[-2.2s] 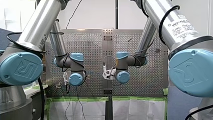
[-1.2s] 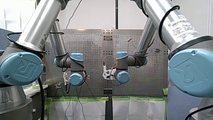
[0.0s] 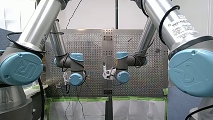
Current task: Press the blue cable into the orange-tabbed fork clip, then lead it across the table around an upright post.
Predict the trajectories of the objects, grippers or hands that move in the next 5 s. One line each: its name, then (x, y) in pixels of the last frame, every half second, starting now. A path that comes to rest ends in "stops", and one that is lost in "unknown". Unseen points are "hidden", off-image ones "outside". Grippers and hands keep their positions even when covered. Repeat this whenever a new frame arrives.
blue cable: (80, 94) (80, 94) (80, 94) (80, 94) (80, 94) (80, 94) (78, 95) (77, 96) (76, 96) stops
robot's left gripper: (84, 73) (84, 73) (84, 73) (84, 73) (84, 73) (84, 73) (82, 78) (81, 80) (82, 74) (80, 71) (78, 75)
robot's right gripper: (114, 71) (114, 71) (114, 71) (114, 71) (114, 71) (114, 71) (114, 76) (114, 80) (112, 72) (110, 66) (111, 72)

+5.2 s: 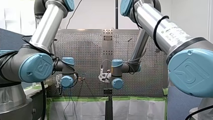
robot's left gripper: (76, 75) (72, 76) (72, 81) (75, 84) (74, 83) (74, 83) (74, 82) (75, 83) (76, 83) (75, 83) (74, 81)
robot's right gripper: (110, 73) (109, 79) (110, 80) (111, 78) (111, 78) (112, 79) (113, 80) (113, 81) (113, 81) (114, 78) (120, 78)

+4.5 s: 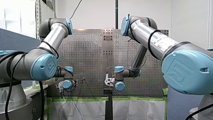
blue cable: (75, 97) (76, 95) (77, 95) (77, 95) (78, 95) (79, 95) (80, 95) stops
robot's left gripper: (75, 83) (74, 81) (75, 81) (73, 83) (75, 81) (74, 82) (77, 86) (78, 84) (80, 82) stops
robot's right gripper: (114, 78) (120, 78) stops

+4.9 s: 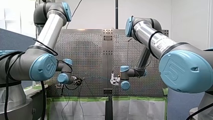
robot's left gripper: (81, 82) (83, 81) (88, 75) (93, 76) (91, 77) (91, 78) (92, 78) (92, 78) (91, 77) (91, 78) (92, 74)

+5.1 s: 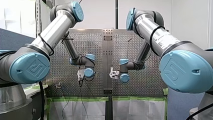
blue cable: (81, 93) (82, 90) (82, 86) (83, 83) (83, 81) (84, 78) (85, 76) (87, 75) (89, 74) (91, 73) (92, 73)
robot's left gripper: (92, 73) (94, 64) (95, 53) (95, 44) (97, 40) (99, 36) (103, 29) (106, 26) (111, 28) (115, 31) (118, 34)
robot's right gripper: (119, 73) (118, 62) (118, 49) (119, 39) (120, 36) (123, 30) (128, 29) (132, 28) (136, 27) (141, 28) (147, 28)

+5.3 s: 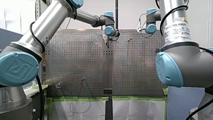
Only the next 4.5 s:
blue cable: (93, 73) (93, 74) (92, 76) (92, 77) (93, 77) (94, 77) (94, 76) (95, 75) (99, 73) (102, 72)
robot's left gripper: (118, 33) (117, 36) (118, 42) (118, 45) stops
robot's right gripper: (147, 29) (146, 32) (147, 37) (145, 47) (143, 54) (143, 59) (144, 65) (146, 70) (150, 77) (152, 84)

